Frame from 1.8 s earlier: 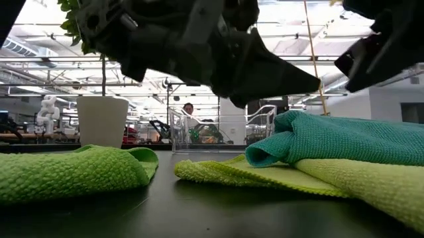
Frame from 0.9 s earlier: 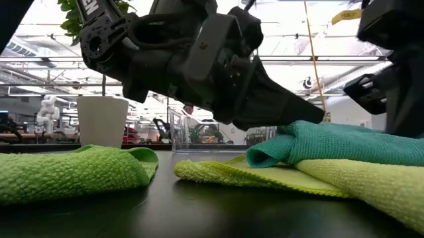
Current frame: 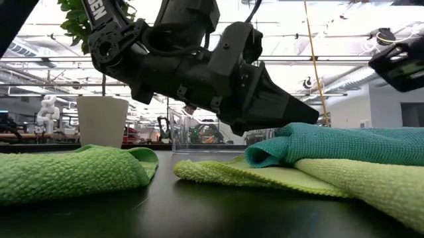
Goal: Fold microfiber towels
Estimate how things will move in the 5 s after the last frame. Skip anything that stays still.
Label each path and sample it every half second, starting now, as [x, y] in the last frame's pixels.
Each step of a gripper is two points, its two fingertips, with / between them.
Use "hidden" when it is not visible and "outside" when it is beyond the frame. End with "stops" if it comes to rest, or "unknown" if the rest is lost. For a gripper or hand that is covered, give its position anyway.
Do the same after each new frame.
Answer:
left gripper: [318, 116]/[315, 119] [318, 75]/[316, 78] [310, 13]/[307, 19] [311, 19]/[308, 25] [301, 42]/[298, 48] [291, 58]/[288, 62] [282, 73]/[279, 77] [273, 85]/[270, 89] [276, 86]/[272, 91] [280, 81]/[276, 87] [287, 68]/[282, 75]
right gripper: outside outside outside outside [366, 28]/[365, 25] [361, 50]/[359, 47] [356, 72]/[354, 68] [356, 89]/[354, 86] [373, 96]/[371, 93] [383, 102]/[381, 98] [386, 104]/[384, 100]

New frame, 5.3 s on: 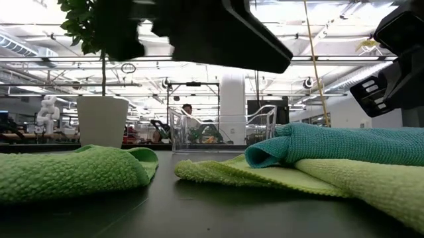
teal microfiber towel: [346, 145] [346, 144] [346, 144] [344, 138] [341, 128] [340, 127] [339, 116] [333, 108] [318, 108] [304, 85] [291, 72]
yellow-green microfiber towel: [325, 180] [327, 179] [329, 177] [328, 175] [326, 173] stops
left gripper: [291, 59]/[286, 67] [307, 124]/[307, 102] [309, 164]/[313, 135] [298, 145]/[301, 135] [299, 113]/[301, 108] [300, 108]/[302, 103] [297, 88]/[300, 83] [290, 74]/[292, 70] [280, 75]/[283, 70] [281, 47]/[282, 42] [269, 35]/[271, 30]
right gripper: [387, 106]/[385, 102] [387, 106]/[385, 102] [393, 108]/[391, 104] [400, 110]/[398, 106] [407, 98]/[404, 94] [396, 107]/[391, 101] [364, 103]/[359, 97] [335, 81]/[331, 75] [316, 72]/[313, 67] [319, 77]/[319, 70] [317, 87]/[317, 81]

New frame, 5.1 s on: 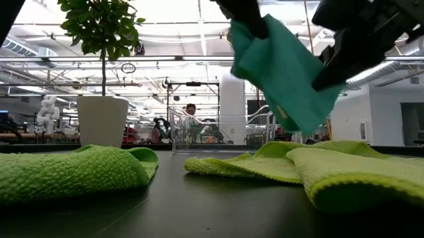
teal microfiber towel: [288, 73] [268, 56] [250, 65] [244, 79] [238, 104] [235, 115] [233, 124] [228, 132] [222, 137] stops
clear plastic bin: [223, 130] [223, 130] [223, 130] [223, 130] [223, 130] [223, 130] [228, 130] [231, 131] stops
left gripper: [264, 38]/[266, 33] [247, 50]/[249, 46] [227, 57]/[229, 54] [222, 70]/[224, 67] [218, 98]/[220, 94] [215, 111]/[217, 108] [209, 119]/[211, 116] [207, 122]/[208, 117] [206, 119]/[205, 114] [206, 104]/[205, 102] outside
right gripper: [315, 89]/[314, 84] [296, 51]/[297, 47] [269, 60]/[269, 57] [260, 74]/[260, 72] [255, 99]/[255, 96] [252, 108]/[252, 105] [253, 117]/[253, 112] [253, 120]/[255, 113] [253, 118]/[256, 111] [257, 99]/[259, 95] [291, 46]/[291, 43]

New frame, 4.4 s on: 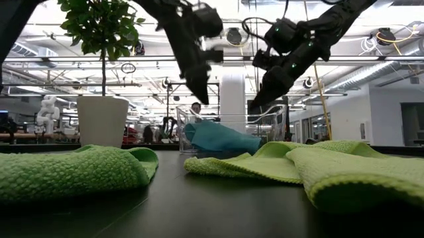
left gripper: [206, 104]/[205, 102] outside outside outside [119, 16]/[116, 21] [109, 41]/[105, 45] [95, 54]/[92, 57] [79, 57]/[77, 61] [80, 58]/[77, 61] [84, 57]/[81, 61] [85, 57]/[82, 61]
right gripper: [250, 110]/[253, 105] [284, 57]/[285, 53] [316, 16]/[315, 13] [339, 24]/[337, 21] [353, 38]/[351, 35] [341, 54]/[339, 52] [335, 62]/[333, 59] [333, 64]/[332, 61] [333, 60]/[332, 58] [333, 56]/[332, 53] [333, 56]/[332, 53]

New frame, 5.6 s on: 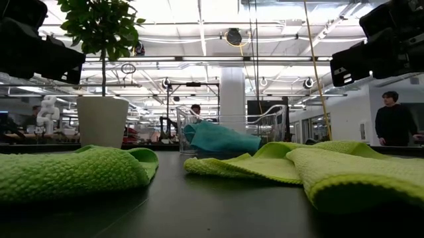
left gripper: [85, 57]/[82, 61] [85, 57]/[82, 61] [85, 56]/[82, 60] [85, 49]/[82, 53] [86, 41]/[84, 45] [93, 40]/[90, 44] [100, 46]/[97, 50] stops
right gripper: [334, 58]/[333, 55] [332, 66]/[331, 63] [331, 69]/[330, 66] [333, 66]/[331, 63] [347, 78]/[344, 74] [366, 111]/[353, 107] [368, 139]/[344, 135] [349, 139]/[336, 135] [337, 138]/[331, 134] [346, 144]/[327, 136] [348, 150]/[323, 139]

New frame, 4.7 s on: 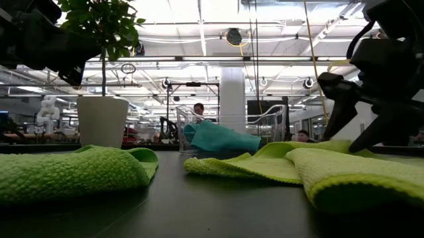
yellow-green microfiber towel: [325, 171] [325, 171] [323, 164] [322, 157] [321, 146] [321, 132] [321, 125] [315, 119] [310, 114] [294, 107] [269, 100]
left gripper: [101, 49]/[98, 52] [101, 49]/[98, 52] [117, 44]/[118, 51] [134, 38]/[138, 49] [162, 49]/[165, 67] [201, 90]/[197, 114] [223, 120]/[220, 143] [229, 130]/[225, 145] [235, 140]/[230, 146] [216, 133]/[210, 133] [168, 107]/[166, 104]
right gripper: [350, 151]/[323, 140] [346, 149]/[323, 139] [330, 133]/[317, 123] [314, 116]/[310, 107] [307, 93]/[309, 85] [313, 62]/[316, 55] [312, 52]/[314, 46] [306, 40]/[308, 34] [300, 28]/[302, 23] [299, 19]/[301, 13] [303, 14]/[305, 9]

